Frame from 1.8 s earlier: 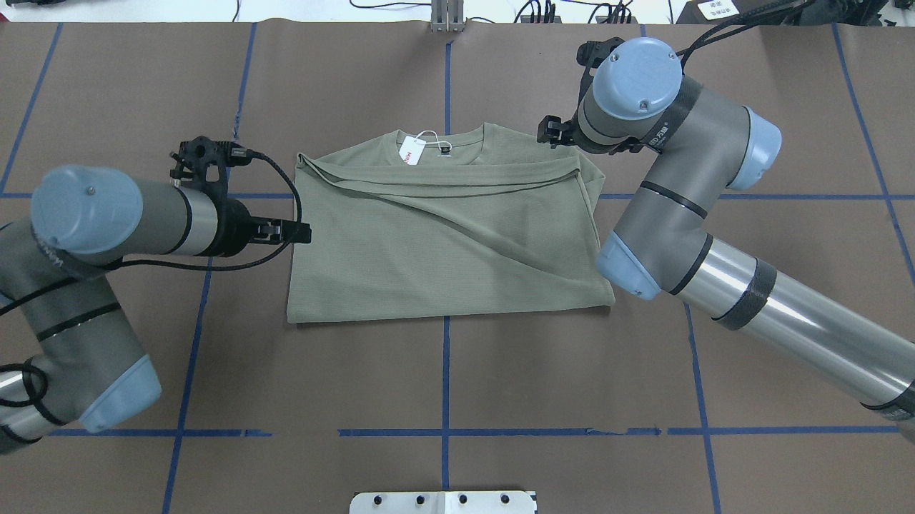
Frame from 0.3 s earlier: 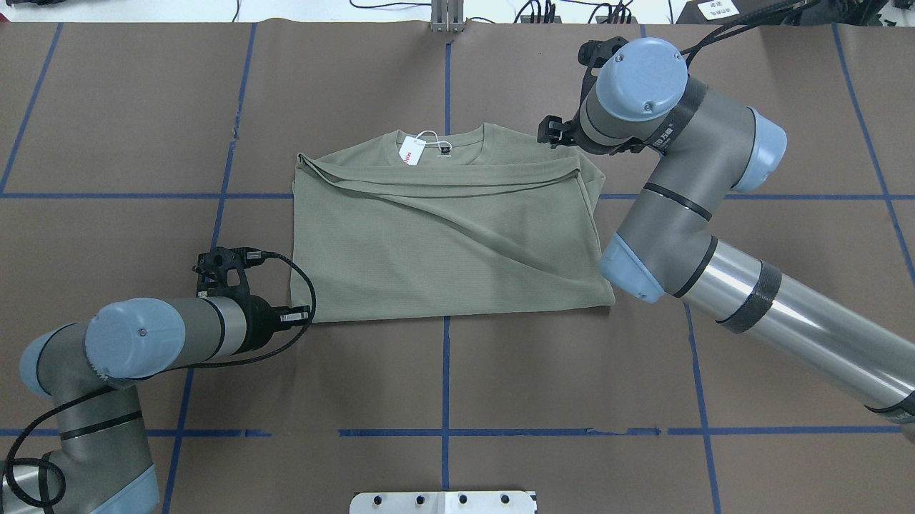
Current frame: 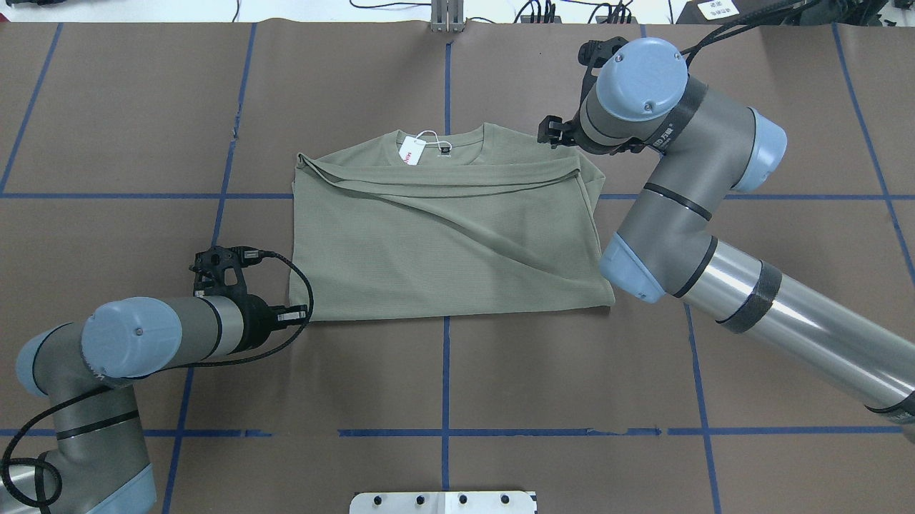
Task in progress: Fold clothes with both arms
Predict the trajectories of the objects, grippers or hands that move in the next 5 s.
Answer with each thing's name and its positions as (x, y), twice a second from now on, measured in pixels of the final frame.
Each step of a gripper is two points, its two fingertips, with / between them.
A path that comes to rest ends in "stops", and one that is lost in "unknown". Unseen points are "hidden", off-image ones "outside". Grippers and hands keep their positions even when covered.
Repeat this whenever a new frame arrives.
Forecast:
olive green shirt: (449, 231) (438, 222) (395, 202) (373, 185) (353, 168) (353, 168) (353, 168) (353, 168) (355, 171) (388, 211) (425, 256)
robot's left gripper: (301, 313)/(302, 313) (265, 263)/(267, 263) (231, 153)/(232, 153) (222, 85)/(223, 85) (212, 82)/(239, 88) (200, 93)/(246, 103) (197, 99)/(243, 109) (197, 100)/(242, 110) stops
robot's right gripper: (555, 144)/(608, 149) (556, 145)/(610, 151) (556, 145)/(609, 151) (551, 146)/(605, 152) (517, 162)/(569, 176) (462, 181)/(499, 197) (457, 207)/(488, 219) (463, 213)/(482, 220) (470, 215)/(470, 215) (506, 272)/(506, 272) (528, 354)/(529, 354)

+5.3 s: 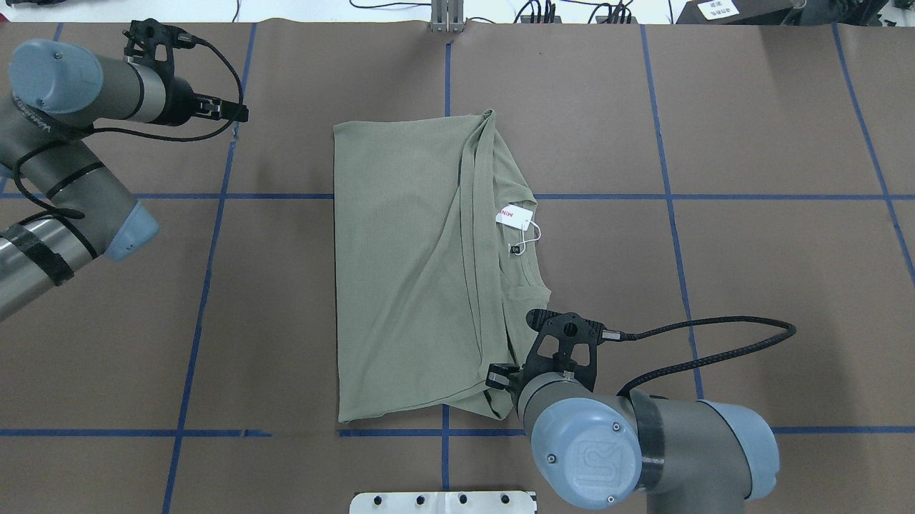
robot's right gripper: (524, 371)/(526, 372) (507, 362)/(541, 367) (483, 350)/(539, 341) (480, 364)/(525, 348) (486, 370)/(515, 359) (487, 372)/(512, 362) (487, 373)/(509, 364) (498, 369)/(499, 368) (523, 356)/(524, 356) (546, 379)/(548, 378) (508, 361)/(555, 359)

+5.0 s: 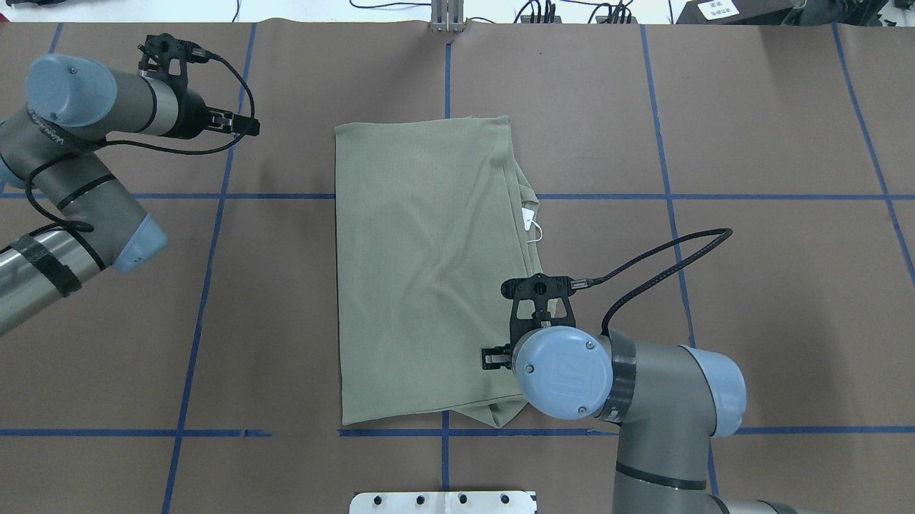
robot's left gripper: (214, 119)/(258, 129) (242, 144)/(286, 144) (266, 265)/(311, 256) (311, 375)/(348, 353) (328, 397)/(362, 375) (340, 404)/(374, 382) (343, 411)/(377, 389) (353, 414)/(380, 397) (367, 403)/(373, 400) stops
robot's right gripper: (504, 355)/(554, 353) (485, 318)/(541, 326) (528, 309)/(578, 331) (539, 302)/(586, 328) (538, 301)/(585, 326) (538, 301)/(585, 326) (538, 300)/(585, 325) (537, 301)/(584, 326) (534, 307)/(581, 332) (525, 342)/(566, 371) (496, 368)/(537, 398)

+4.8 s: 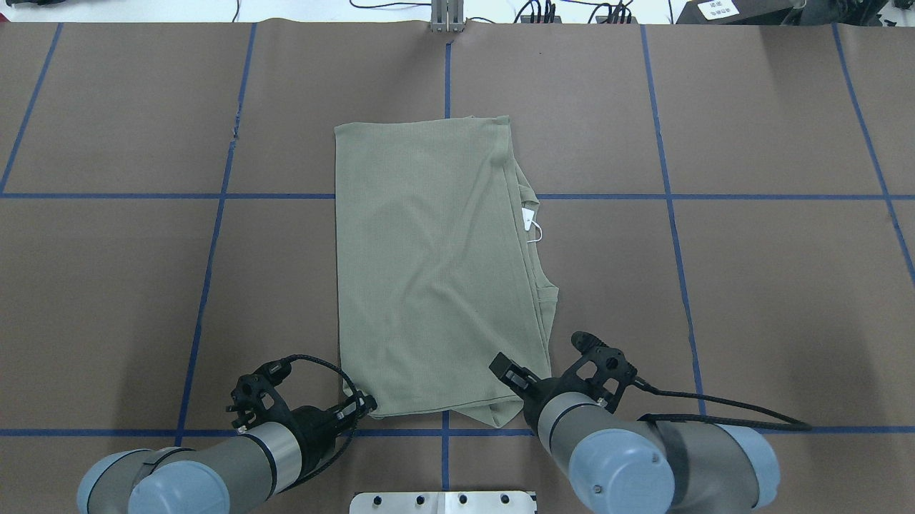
olive green shirt: (439, 271) (439, 271) (439, 271) (439, 271) (439, 276) (441, 291) (442, 305) (442, 315) (439, 313) (437, 301) (439, 295)
robot's left gripper: (371, 401)/(373, 400) (371, 402)/(373, 401) (371, 402)/(373, 400) (371, 402)/(373, 400) (371, 402)/(373, 401) (373, 402)/(374, 401) (370, 404)/(372, 403) (347, 430)/(349, 429) (369, 401)/(371, 400) (365, 296)/(367, 295) (349, 243)/(351, 242)
robot's right gripper: (504, 363)/(546, 393) (497, 367)/(537, 397) (500, 367)/(541, 397) (500, 368)/(538, 396) (501, 368)/(533, 392) (514, 374)/(517, 377) (520, 367)/(523, 370) (540, 391)/(545, 394) (521, 354)/(526, 357) (504, 287)/(508, 290) (498, 256)/(502, 259)

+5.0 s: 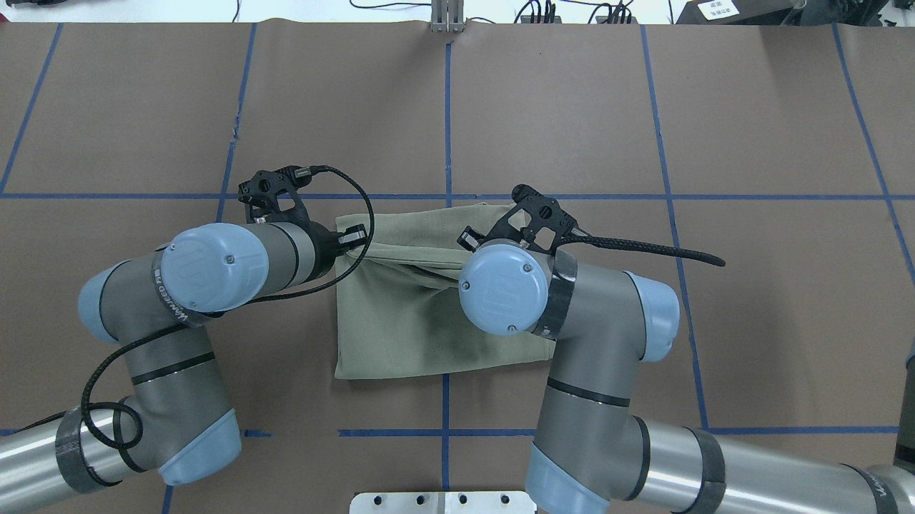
robot's left gripper: (348, 243)/(351, 242) (352, 237)/(354, 236) (354, 235)/(356, 235) (335, 227)/(367, 222) (311, 212)/(362, 209) stops
robot's right gripper: (498, 254)/(501, 257) (489, 231)/(492, 233) (491, 222)/(494, 224) (474, 208)/(505, 224) (445, 230)/(494, 249) (452, 221)/(497, 239) (461, 202)/(498, 217) (460, 198)/(482, 208) (482, 191)/(483, 192) (501, 188)/(502, 188) (487, 176)/(513, 186)

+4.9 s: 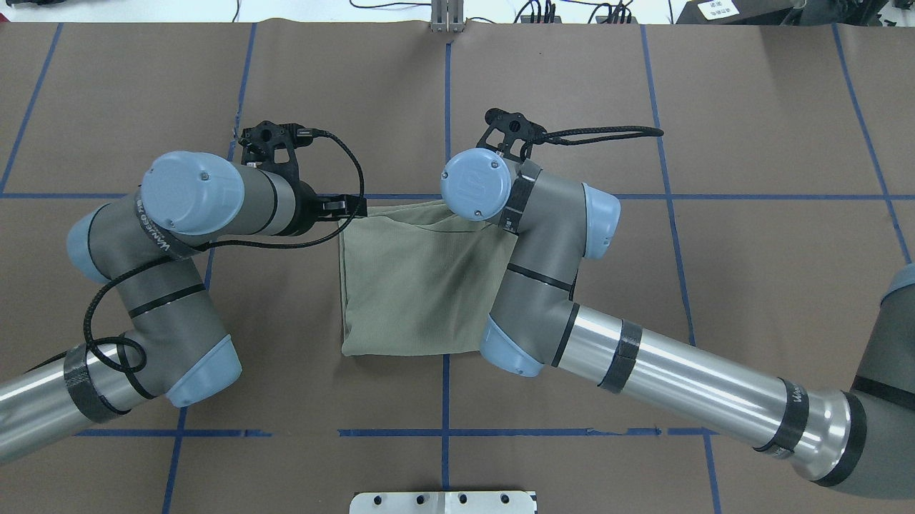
robot's left gripper: (308, 215)/(359, 212) (318, 226)/(366, 216) (342, 225)/(367, 216) (354, 222)/(355, 222) (343, 209)/(345, 209) (335, 198)/(336, 198) (302, 190)/(333, 188) (157, 154)/(206, 169) outside outside outside
robot's right gripper: (493, 181)/(510, 188) (488, 151)/(541, 165) (507, 150)/(562, 162) (510, 152)/(566, 163) (515, 155)/(570, 166) (518, 159)/(573, 170) (528, 160)/(583, 165) (659, 143)/(715, 134) (897, 149)/outside outside outside

